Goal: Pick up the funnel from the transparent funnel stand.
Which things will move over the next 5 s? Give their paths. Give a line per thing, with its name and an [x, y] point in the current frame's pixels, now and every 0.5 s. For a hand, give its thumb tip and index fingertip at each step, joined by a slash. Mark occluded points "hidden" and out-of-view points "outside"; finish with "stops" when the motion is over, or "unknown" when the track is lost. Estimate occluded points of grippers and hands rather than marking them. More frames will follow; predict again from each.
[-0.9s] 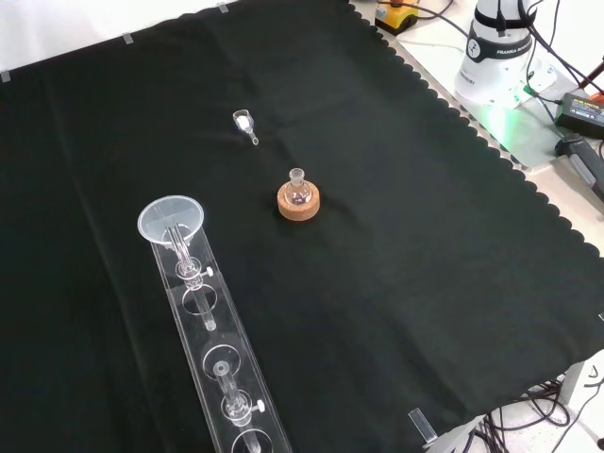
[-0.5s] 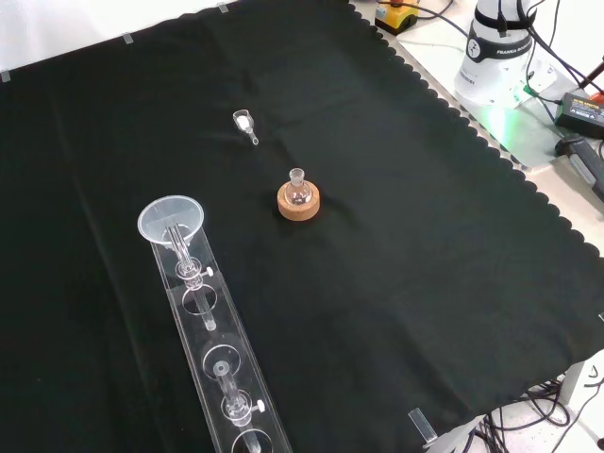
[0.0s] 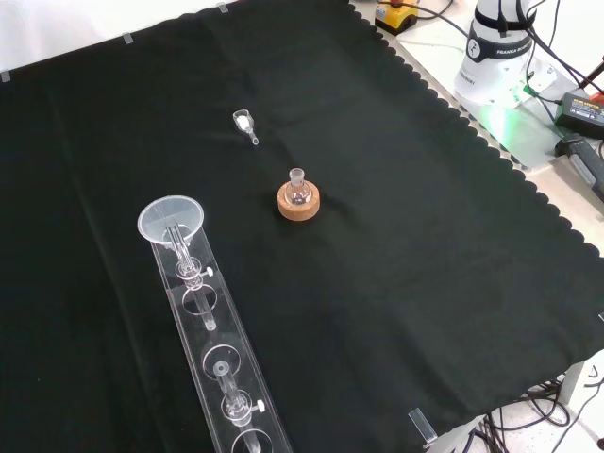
white five-fingered robot hand: outside outside outside [167, 113]/[54, 95] [176, 151]/[70, 143] [191, 185]/[93, 187] [207, 212]/[109, 218] [222, 235]/[122, 236] [213, 245]/[113, 236] [206, 251]/[105, 240] [207, 257]/[110, 242]

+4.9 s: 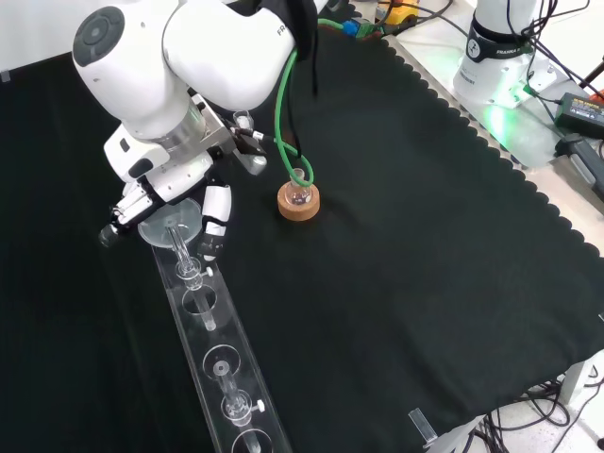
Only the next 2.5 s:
translucent plastic funnel: [170, 224] [171, 225] [172, 221] [175, 215] [153, 126] [131, 36]
white five-fingered robot hand: [208, 259]/[107, 243] [205, 252]/[126, 236] [201, 249]/[129, 225] [201, 245]/[132, 216] outside outside

